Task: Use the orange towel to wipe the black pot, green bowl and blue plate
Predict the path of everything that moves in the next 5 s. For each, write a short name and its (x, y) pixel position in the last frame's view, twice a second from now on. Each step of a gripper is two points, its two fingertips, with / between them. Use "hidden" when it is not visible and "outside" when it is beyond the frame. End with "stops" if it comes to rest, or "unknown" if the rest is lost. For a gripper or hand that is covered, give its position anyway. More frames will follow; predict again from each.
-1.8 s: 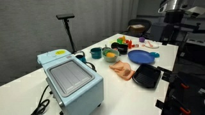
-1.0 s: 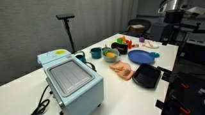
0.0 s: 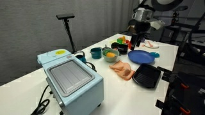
orange towel: (123, 70) (123, 70) (123, 70) (123, 70) (123, 70) (123, 70) (123, 70) (122, 69) (121, 62) (123, 48) (126, 46)
gripper: (137, 46)/(132, 50) (130, 51)/(124, 55) (131, 49)/(125, 54) (131, 54)/(126, 60) (126, 63)/(122, 70) (126, 68)/(123, 76) (124, 71)/(123, 74) (123, 70)/(123, 71) (122, 62)/(122, 63) (127, 45)/(127, 45) (130, 36)/(130, 36)

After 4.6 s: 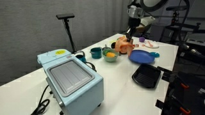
orange towel: (124, 46) (127, 46) (129, 46) (130, 46) (128, 47) (127, 48) (126, 48) (124, 47) (123, 48) (122, 49) (123, 48)
gripper: (129, 42)/(128, 42) (129, 36)/(129, 36) (130, 38)/(129, 38) (132, 45)/(132, 45) (124, 41)/(124, 41) (128, 47)/(128, 47) (123, 46)/(123, 46) (124, 43)/(123, 43) (125, 46)/(124, 46) (117, 47)/(116, 47) (124, 44)/(124, 44)

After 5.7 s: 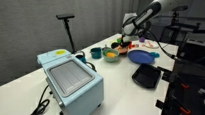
orange towel: (122, 49) (121, 48) (115, 45) (109, 45) (114, 55) (116, 53) (112, 51) (111, 54) (108, 55) (113, 54) (110, 52)
green bowl: (111, 55) (111, 55) (111, 55) (111, 55) (111, 56) (112, 57) (111, 58) (111, 58) (108, 59) stops
gripper: (124, 49)/(123, 50) (120, 48)/(119, 48) (115, 40)/(115, 40) (109, 40)/(108, 40) (119, 55)/(119, 55) (121, 50)/(120, 50) (114, 48)/(113, 48) (107, 57)/(107, 57) (106, 58)/(106, 58) (118, 54)/(118, 55) (114, 48)/(113, 49)

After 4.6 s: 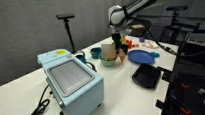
orange towel: (114, 54) (109, 51) (106, 55) (105, 59) (107, 57) (111, 50) (119, 45) (134, 43) (139, 49) (138, 52) (139, 55)
gripper: (118, 53)/(118, 54) (112, 48)/(112, 48) (105, 52)/(105, 52) (107, 63)/(107, 64) (109, 58)/(109, 58) (115, 48)/(115, 48) (122, 41)/(122, 41) (138, 39)/(138, 39) (141, 47)/(141, 47) (140, 48)/(140, 48) (142, 57)/(142, 58)

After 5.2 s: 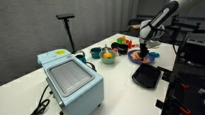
orange towel: (140, 57) (142, 54) (139, 52) (135, 53) (137, 55) (144, 55) (139, 53) (136, 55) (132, 57) (138, 58) (144, 56)
gripper: (143, 60)/(143, 61) (144, 55)/(144, 56) (142, 53)/(142, 53) (137, 55)/(136, 55) (139, 58)/(138, 58) (147, 57)/(147, 57) (140, 53)/(139, 53) (132, 56)/(132, 56) (130, 60)/(130, 60) (139, 61)/(138, 62) (147, 57)/(146, 58)

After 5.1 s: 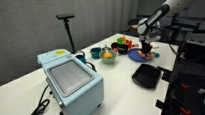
orange towel: (146, 55) (143, 51) (137, 51) (135, 53) (136, 55) (144, 54) (149, 49) (146, 46) (141, 49) (135, 55) (135, 53)
gripper: (148, 56)/(147, 56) (146, 52)/(145, 52) (139, 51)/(139, 51) (133, 53)/(133, 53) (137, 57)/(136, 57) (150, 53)/(150, 54) (157, 46)/(156, 46) (151, 42)/(151, 42) (144, 45)/(144, 45) (137, 53)/(136, 53) (137, 50)/(137, 50)

